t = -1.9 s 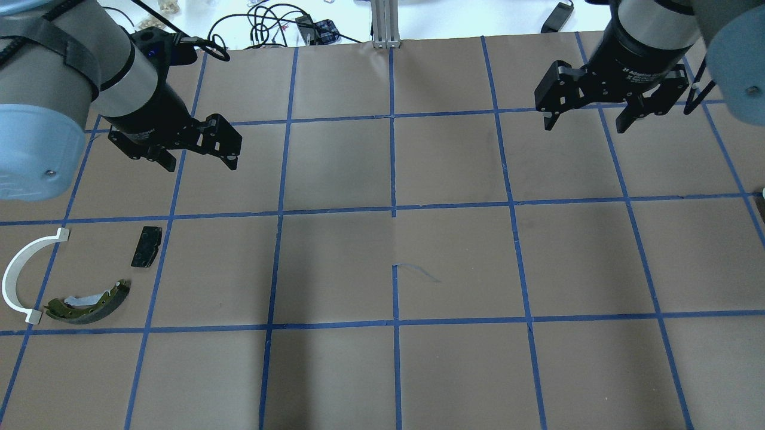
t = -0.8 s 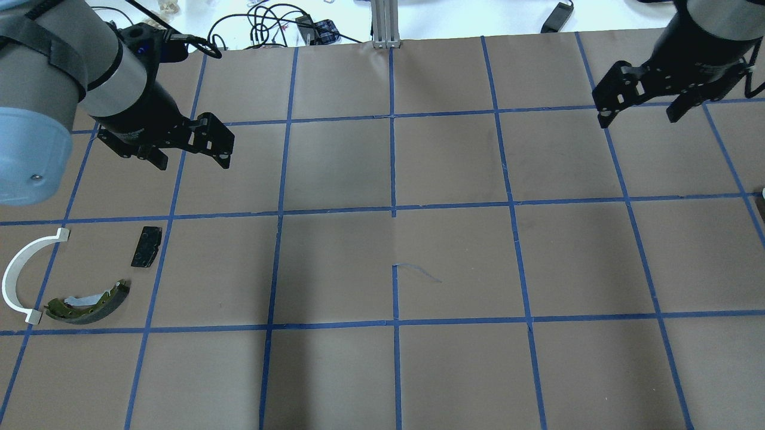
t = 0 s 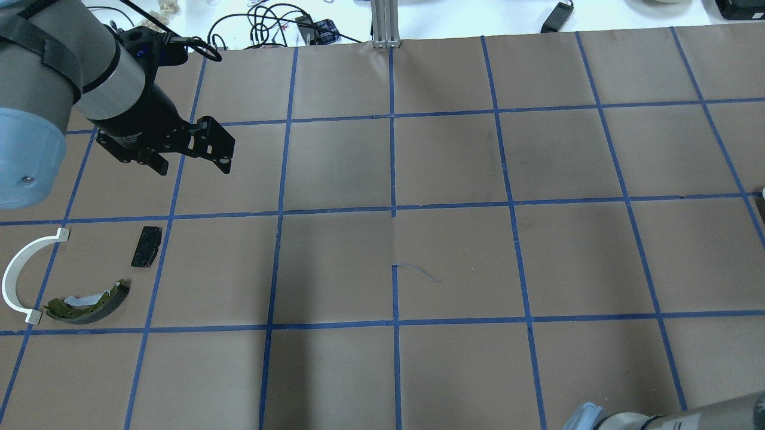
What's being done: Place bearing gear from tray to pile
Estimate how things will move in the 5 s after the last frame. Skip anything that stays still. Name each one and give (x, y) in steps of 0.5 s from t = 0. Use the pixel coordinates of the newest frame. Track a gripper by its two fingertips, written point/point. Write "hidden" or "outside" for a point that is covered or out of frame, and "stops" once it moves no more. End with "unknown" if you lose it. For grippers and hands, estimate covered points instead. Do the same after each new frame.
small black bearing gear: hidden hidden hidden hidden hidden hidden hidden hidden hidden (639, 131) (524, 159)
robot's right gripper: outside outside outside outside outside outside outside outside outside (670, 133)/(682, 130) (503, 149)/(515, 148)

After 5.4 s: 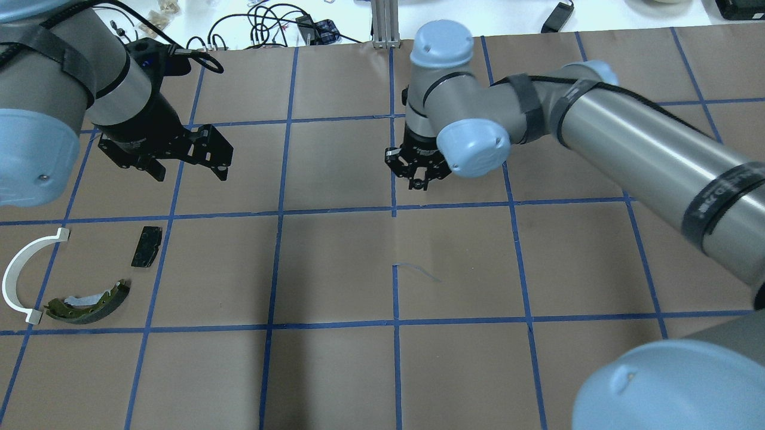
small black bearing gear: (417, 185) (365, 221) (359, 227) stops
robot's left gripper: (168, 177)/(224, 176) (174, 177)/(229, 175) (181, 176)/(234, 175) (203, 177)/(255, 173) (273, 184)/(319, 185) (315, 201)/(358, 203) (333, 213)/(372, 216) (344, 222)/(377, 226) (343, 232)/(370, 236) (348, 231)/(367, 234) (351, 229)/(362, 230)
robot's right gripper: (422, 187)/(433, 187) (367, 224)/(380, 226) (365, 206)/(402, 210) (438, 154)/(484, 156) (583, 128)/(636, 121) (757, 149)/outside outside outside outside stops

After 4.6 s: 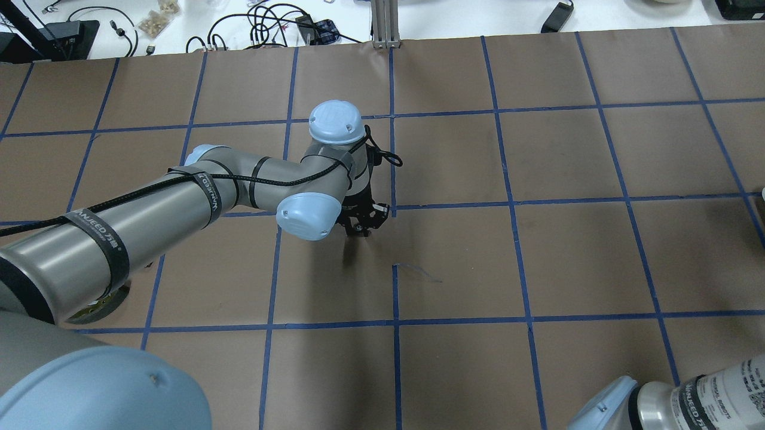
small black bearing gear: (359, 228) (347, 221) (287, 182) (181, 169) (125, 189) (105, 221) (111, 243) (114, 249) stops
small black bearing gear: hidden hidden hidden hidden hidden hidden (680, 169) (541, 176) (417, 212) (372, 239) (369, 241)
robot's left gripper: (349, 231)/(367, 233) (350, 227)/(360, 229) (287, 184)/(298, 185) (174, 161)/(186, 161) (111, 193)/(122, 194) (102, 223)/(113, 223) (107, 246)/(118, 247) (105, 252)/(122, 252) (69, 224)/(113, 227) (103, 181)/(146, 183) (170, 164)/(214, 166)
robot's right gripper: outside outside outside outside outside outside (692, 164)/(705, 161) (540, 173)/(554, 172) (411, 213)/(422, 215) (378, 238)/(390, 239) (371, 189)/(416, 196)

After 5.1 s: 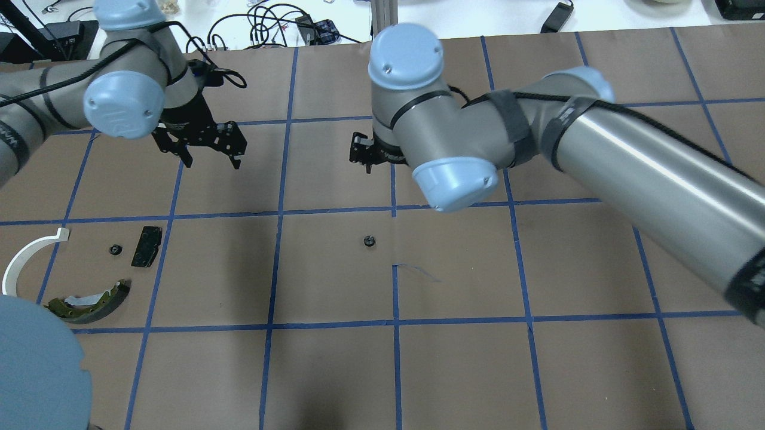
small black bearing gear: (369, 241) (369, 241) (369, 241) (369, 241) (369, 241) (369, 241) (368, 241) (366, 241) (363, 241) (351, 226) (273, 193)
robot's left gripper: (191, 165)/(235, 166) (254, 178)/(297, 178) (308, 194)/(351, 192) (335, 219)/(376, 217) (341, 234)/(382, 231) (343, 239)/(380, 237) (346, 237)/(376, 235) (349, 239)/(374, 237) (355, 239)/(370, 238) (349, 225)/(359, 224) (275, 188)/(285, 188)
robot's right gripper: (381, 172)/(429, 179) (466, 135)/(528, 138) (513, 129)/(584, 126) (510, 99)/(581, 95) (518, 105)/(589, 104) (534, 114)/(605, 115) (531, 104)/(601, 105) (528, 105)/(596, 105) (526, 120)/(593, 121) stops

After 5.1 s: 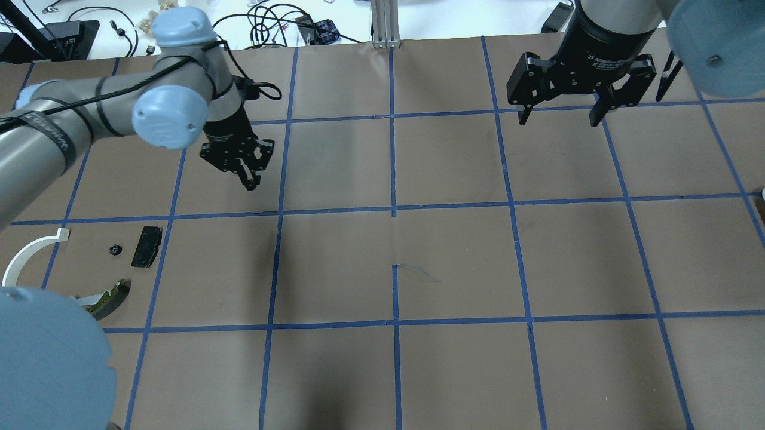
small black bearing gear: (251, 184) (139, 196) (115, 213) (102, 231) (103, 242) stops
robot's left gripper: (245, 182)/(254, 182) (137, 192)/(147, 192) (84, 216)/(93, 217) (93, 230)/(101, 231) (102, 239)/(110, 240) (99, 242)/(111, 243) (80, 233)/(106, 235) (71, 178)/(112, 180) (99, 124)/(149, 122) (130, 112)/(187, 109) (174, 126)/(231, 126)

